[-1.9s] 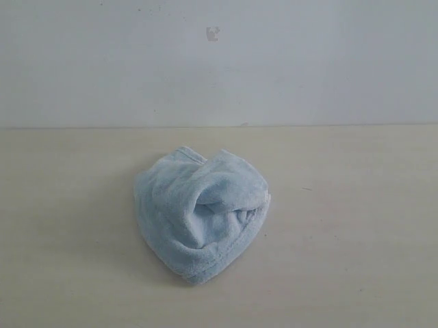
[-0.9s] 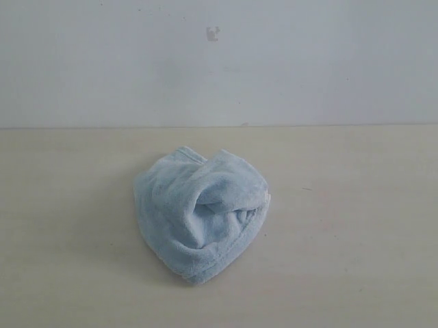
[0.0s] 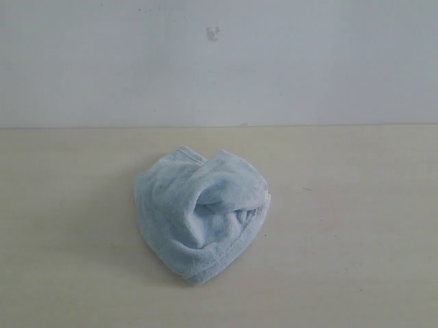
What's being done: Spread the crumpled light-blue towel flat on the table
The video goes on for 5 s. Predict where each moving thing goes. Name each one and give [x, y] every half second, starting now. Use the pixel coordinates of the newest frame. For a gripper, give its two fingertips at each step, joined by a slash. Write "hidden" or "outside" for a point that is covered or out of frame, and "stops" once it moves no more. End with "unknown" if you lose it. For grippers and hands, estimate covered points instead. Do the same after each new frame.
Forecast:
light-blue towel: [201, 210] [201, 210] [201, 210] [201, 210] [201, 210] [201, 205] [203, 179] [200, 228] [198, 259] stops
robot's right gripper: outside outside [412, 248]/[412, 248] [306, 208]/[307, 208] [248, 154]/[278, 150] [247, 197]/[272, 193] [235, 137]/[235, 137] [222, 139]/[222, 139] [199, 218]/[224, 208] [272, 238]/[300, 224] [260, 313]/[291, 304]

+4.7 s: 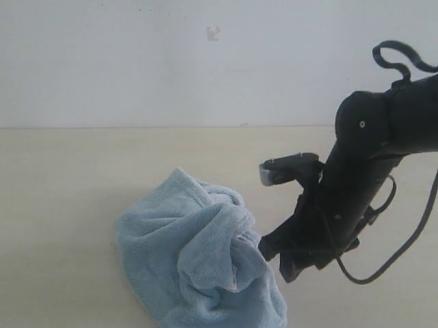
light-blue towel: [197, 260] [196, 260] [190, 246] [289, 245] [233, 270] [269, 266] [305, 263] [302, 270] [298, 275] [287, 271] [219, 254]
robot's left gripper: outside outside outside outside outside [13, 131]/[15, 134] [176, 201]/[186, 228] [189, 237]/[215, 260] [216, 285]/[242, 295] [242, 282]/[244, 283] [17, 133]/[21, 135]
robot's right gripper: [283, 274]/[314, 262] [251, 308]/[276, 299] [186, 224]/[186, 224] [389, 122]/[390, 122] [187, 287]/[187, 286] [380, 149]/[381, 148] [331, 163]/[332, 163] [350, 237]/[351, 237] [312, 232]/[313, 232] [305, 227]/[306, 227] [309, 230]/[345, 213]

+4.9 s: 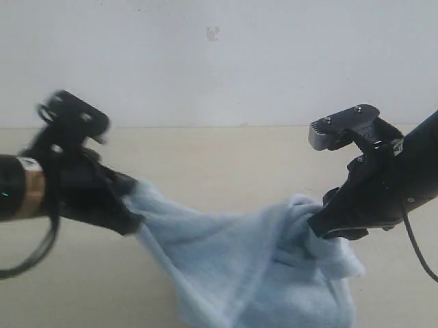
light-blue towel: [257, 260] [67, 234] [71, 249] [72, 245] [73, 242] [81, 215] [79, 236] [74, 261] [73, 259] [73, 258] [105, 234]
robot's left gripper: [125, 179]/[128, 180] outside [42, 134]/[101, 153] [136, 232]/[152, 272] [99, 237]/[109, 286] [52, 137]/[55, 141] outside outside [2, 189]/[6, 192] [3, 189]/[7, 191] outside
robot's right gripper: [319, 232]/[345, 218] [299, 230]/[338, 218] [289, 225]/[329, 217] [284, 223]/[324, 216] [282, 222]/[322, 217] [280, 221]/[320, 217] [240, 218]/[275, 214] [182, 262]/[219, 251] [139, 270]/[175, 262] [141, 278]/[146, 276] [194, 181]/[195, 180]

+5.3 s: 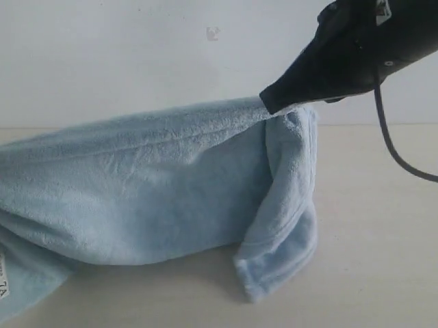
light-blue towel: [154, 198] [151, 260] [151, 261] [152, 258] [160, 248] [195, 228] [257, 209] [229, 260] [215, 287] [209, 299] [209, 299]
robot's left gripper: outside outside [5, 192]/[9, 195] [19, 190]/[23, 193] outside/[0, 192] outside outside outside outside [25, 323]/outside [82, 262]/[105, 301]
robot's right gripper: [303, 90]/[304, 89] [257, 223]/[285, 202] [262, 199]/[293, 185] [233, 229]/[258, 221] [243, 185]/[243, 185] [350, 118]/[350, 118] [392, 99]/[392, 99] [401, 190]/[401, 190] [383, 283]/[384, 283] outside/[349, 324] [360, 270]/[393, 242]

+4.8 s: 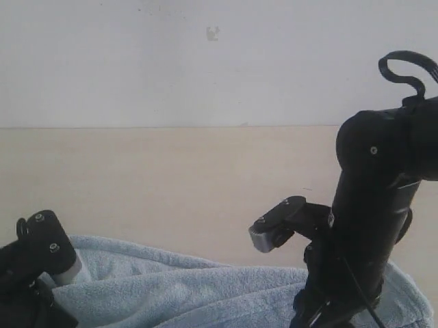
robot's left gripper: outside [55, 260]/[87, 288] [71, 308]/outside [62, 314]/outside outside outside outside [73, 312]/[75, 315] [57, 266]/[59, 268] [50, 252]/[53, 254] [61, 300]/outside
robot's right gripper: outside/[338, 320] [355, 253]/[392, 258] [352, 265]/[387, 270] [359, 257]/[396, 263] [347, 265]/[361, 266] [347, 261]/[360, 262] [347, 261]/[360, 262] [341, 242]/[341, 242] [315, 300]/[315, 300] [376, 284]/[406, 277] [361, 289]/[394, 282]

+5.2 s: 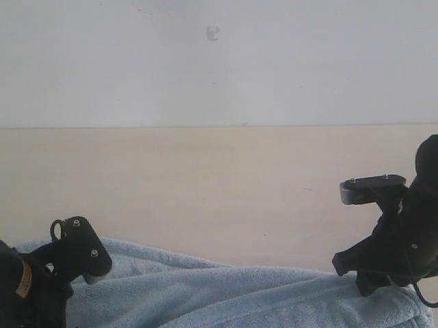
light-blue towel: [209, 299] [209, 299] [209, 299] [209, 299] [209, 299] [209, 299] [206, 299] [195, 299] [188, 299] stops
robot's left gripper: [58, 313]/outside [26, 310]/[29, 315] outside outside outside outside outside outside [21, 263]/[23, 266] [43, 262]/[45, 263] [53, 269]/[56, 271]
robot's right gripper: [360, 290]/[393, 284] [363, 269]/[397, 264] [365, 252]/[400, 248] [369, 242]/[400, 252] [342, 277]/[365, 282] [375, 284]/[392, 287] [374, 265]/[376, 265] outside outside/[64, 225] [307, 219]/[346, 207] [407, 291]/outside

